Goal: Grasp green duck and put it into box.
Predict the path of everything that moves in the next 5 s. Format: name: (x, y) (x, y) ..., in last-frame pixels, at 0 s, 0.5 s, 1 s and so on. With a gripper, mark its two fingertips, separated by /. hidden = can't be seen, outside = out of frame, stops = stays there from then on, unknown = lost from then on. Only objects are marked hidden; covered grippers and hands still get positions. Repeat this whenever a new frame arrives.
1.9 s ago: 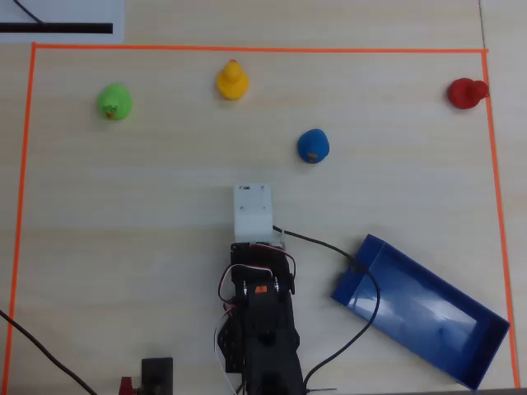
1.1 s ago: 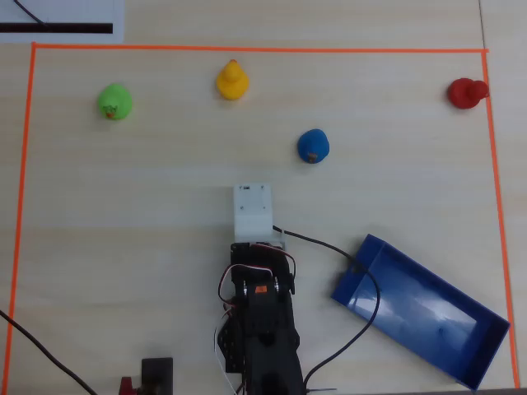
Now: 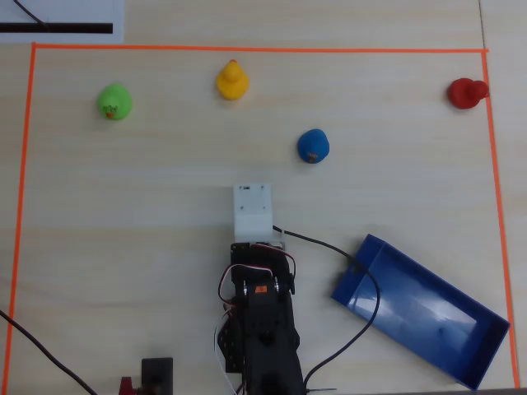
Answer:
green rubber duck: (114, 102) (114, 102) (114, 102) (114, 102) hidden hidden hidden hidden hidden hidden (197, 72)
gripper: (255, 246)/(253, 246) (255, 246)/(254, 246) (236, 202)/(232, 203) (180, 143)/(148, 155) (146, 104)/(107, 119) (147, 89)/(110, 101) (113, 90)/(77, 107) (115, 80)/(79, 96) (119, 87)/(107, 93) (117, 88)/(111, 91) (161, 72)/(154, 74)

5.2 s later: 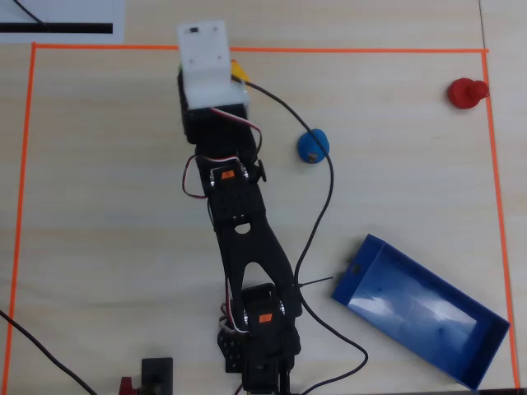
green rubber duck: (197, 72) (386, 93) hidden (449, 304) hidden hidden hidden (421, 323) (416, 323) (422, 322) (422, 322)
gripper: (203, 59)/(197, 59) (380, 90)/(375, 85) (504, 218)/(503, 211) (483, 302)/(484, 295) (444, 332)/(445, 325) (447, 333)/(449, 327) (441, 341)/(442, 335) (444, 340)/(448, 321) (454, 319)/(456, 293) (428, 116)/(428, 116) (254, 163)/(254, 163)

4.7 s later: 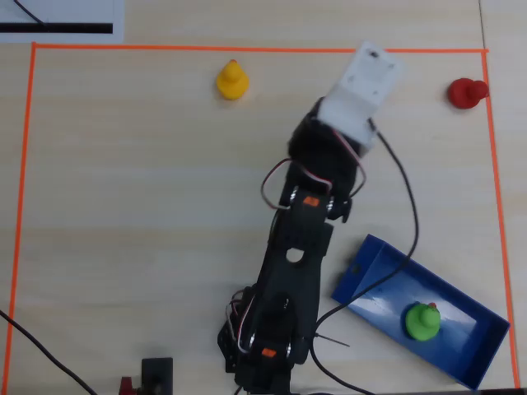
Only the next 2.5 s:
gripper: (329, 100)/(329, 100) (252, 202)/(252, 202) (255, 248)/(255, 248) stops

